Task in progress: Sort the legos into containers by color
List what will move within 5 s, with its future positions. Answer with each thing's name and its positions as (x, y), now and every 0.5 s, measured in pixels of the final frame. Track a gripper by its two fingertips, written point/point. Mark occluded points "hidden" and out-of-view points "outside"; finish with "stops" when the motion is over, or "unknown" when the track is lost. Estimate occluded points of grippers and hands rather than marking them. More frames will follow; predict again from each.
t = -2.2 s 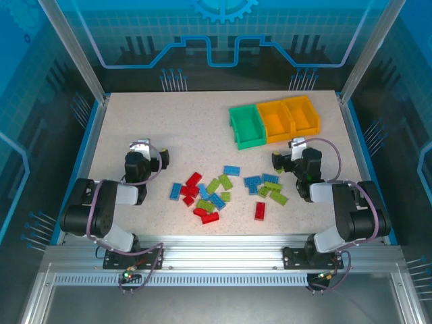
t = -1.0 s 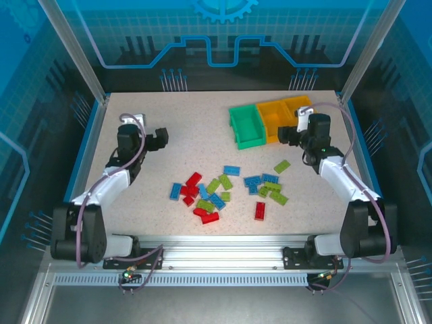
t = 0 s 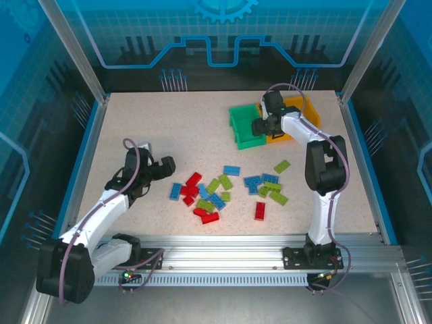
joined green and orange bins: (274, 122) (261, 126) (248, 129) (244, 130) stops
robot's left gripper: (148, 168)/(169, 162) (147, 176)/(168, 169) (148, 183)/(169, 173) (160, 195)/(178, 189) (161, 200)/(178, 196) (163, 197)/(180, 195) (166, 194)/(180, 193) (173, 191)/(181, 191) (170, 193)/(177, 193) (174, 167)/(182, 166) (206, 136)/(213, 135)
robot's right gripper: (256, 131)/(270, 130) (248, 136)/(254, 136) (226, 142)/(234, 141) (223, 141)/(239, 141) (238, 146)/(255, 147) (256, 147)/(274, 150) (281, 150)/(299, 156) (280, 152)/(298, 157) (280, 152)/(298, 158) (270, 158)/(287, 162) (263, 162)/(280, 165)

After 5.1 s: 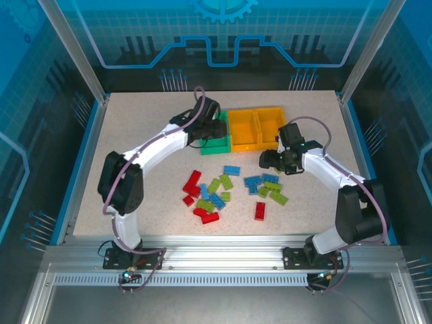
long blue brick: (232, 171) (232, 171) (232, 171) (232, 171) (232, 171) (232, 170) (224, 150) (219, 131) (209, 136) stops
robot's left gripper: (215, 131)/(222, 130) (209, 130)/(217, 129) (201, 133)/(221, 131) (165, 143)/(187, 136) (159, 153)/(182, 147) (155, 153)/(178, 147) (155, 160)/(177, 154) (158, 170)/(180, 162) (163, 174)/(185, 167) stops
robot's right gripper: (263, 163)/(280, 166) (263, 149)/(280, 152) (247, 145)/(263, 145) (224, 165)/(243, 165) (221, 169)/(241, 170) (224, 171)/(239, 171) (220, 158)/(233, 158) (214, 132)/(227, 134) (206, 129)/(224, 132) (213, 130)/(234, 132) (226, 158)/(244, 156)

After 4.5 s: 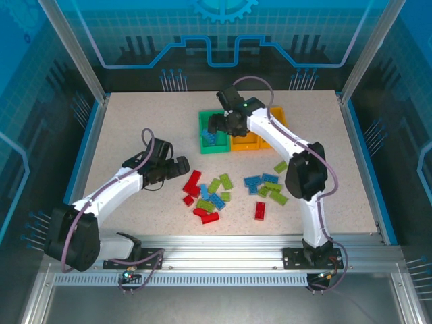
long blue brick: (252, 181) (252, 181) (252, 181) (252, 181) (252, 180) (248, 172) (241, 158) (233, 144) (224, 136) (220, 138) (219, 138)
robot's right gripper: (213, 130)/(233, 132) (225, 157)/(243, 155) (239, 172)/(258, 168) (242, 182)/(260, 178) (243, 183)/(259, 179) (245, 181)/(253, 180) (245, 176)/(251, 175) (224, 142)/(230, 141) (217, 132)/(222, 133) (208, 124)/(223, 127) (223, 137)/(243, 137)

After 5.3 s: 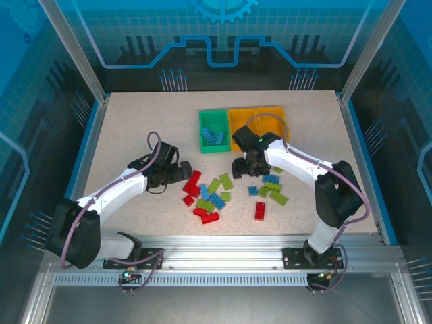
small blue brick: (253, 190) (253, 190) (253, 190) (245, 180) (230, 155) (217, 136) stops
long red brick: (260, 211) (260, 211) (260, 211) (260, 211) (260, 211) (260, 211) (260, 211) (260, 211) (260, 211) (256, 190) (252, 164)
robot's right gripper: (239, 174)/(257, 172) (244, 187)/(257, 184) (245, 190)/(257, 187) (247, 191)/(254, 190) (223, 145)/(231, 145) (214, 130)/(223, 131) (207, 130)/(225, 132) (235, 162)/(256, 162) (255, 201)/(277, 204) (253, 211)/(265, 212) (244, 187)/(251, 188)

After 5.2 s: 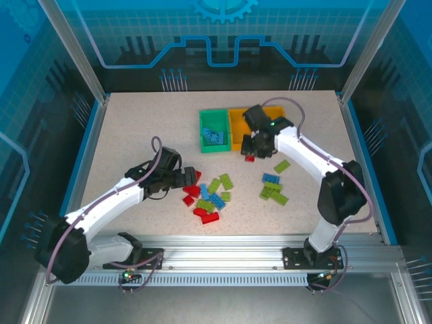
joined green and orange bins: (244, 129) (245, 129) (245, 128) (246, 128) (246, 128) (246, 128) (246, 128) (246, 128) (243, 130) (232, 138) (224, 145)
long blue brick: (212, 138) (213, 138) (214, 138) (215, 138) (215, 138) (215, 138) (215, 138) (215, 138) (211, 139) hidden (190, 156)
long blue brick: (221, 138) (222, 138) (223, 138) (224, 138) (224, 138) (224, 138) (224, 138) (224, 138) (220, 138) (210, 147) (202, 154)
small blue brick: (215, 138) (216, 138) (217, 138) (219, 140) (219, 140) (219, 140) (219, 140) (219, 140) (216, 141) (205, 151) (197, 158)
long red brick: (250, 153) (248, 140) (246, 130) (248, 130) (248, 130) (248, 130) (248, 130) (248, 130) (245, 131) (234, 138) (227, 145)
robot's left gripper: (167, 180)/(191, 176) (172, 185)/(195, 185) (177, 188)/(199, 189) (182, 192)/(199, 196) (187, 190)/(200, 194) (189, 191)/(200, 195) (191, 190)/(198, 192) (189, 175)/(198, 177) (191, 161)/(199, 162) (201, 148)/(209, 149) (213, 141)/(221, 142)
robot's right gripper: (246, 153)/(253, 154) (243, 130)/(250, 132) (238, 122)/(252, 126) (238, 124)/(257, 129) (252, 133)/(272, 138) (260, 131)/(279, 136) (260, 131)/(279, 137) (255, 135)/(270, 136) (257, 137)/(263, 137) (242, 147)/(247, 146) (235, 155)/(243, 156)

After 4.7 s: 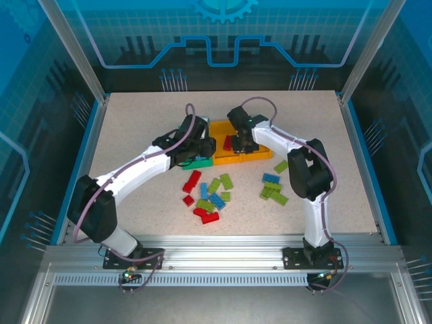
long green brick: (282, 166) (282, 166) (282, 166) (282, 166) (282, 166) (284, 167) (283, 159) (268, 136) (254, 138) (254, 142) (254, 146)
robot's left gripper: (204, 144)/(212, 145) (216, 142)/(224, 143) (217, 141)/(230, 142) (217, 141)/(239, 143) (202, 148)/(225, 151) (197, 148)/(220, 152) (191, 150)/(214, 153) (176, 161)/(200, 161) (174, 180)/(197, 177) (187, 186)/(206, 184) (199, 187)/(213, 186)
robot's right gripper: (239, 150)/(243, 150) (230, 155)/(247, 156) (258, 158)/(279, 162) (275, 167)/(293, 178) (274, 160)/(290, 172) (278, 166)/(289, 173) (284, 165)/(290, 169) (258, 128)/(266, 130) (250, 139)/(258, 140) (244, 141)/(260, 143) (247, 133)/(265, 137)

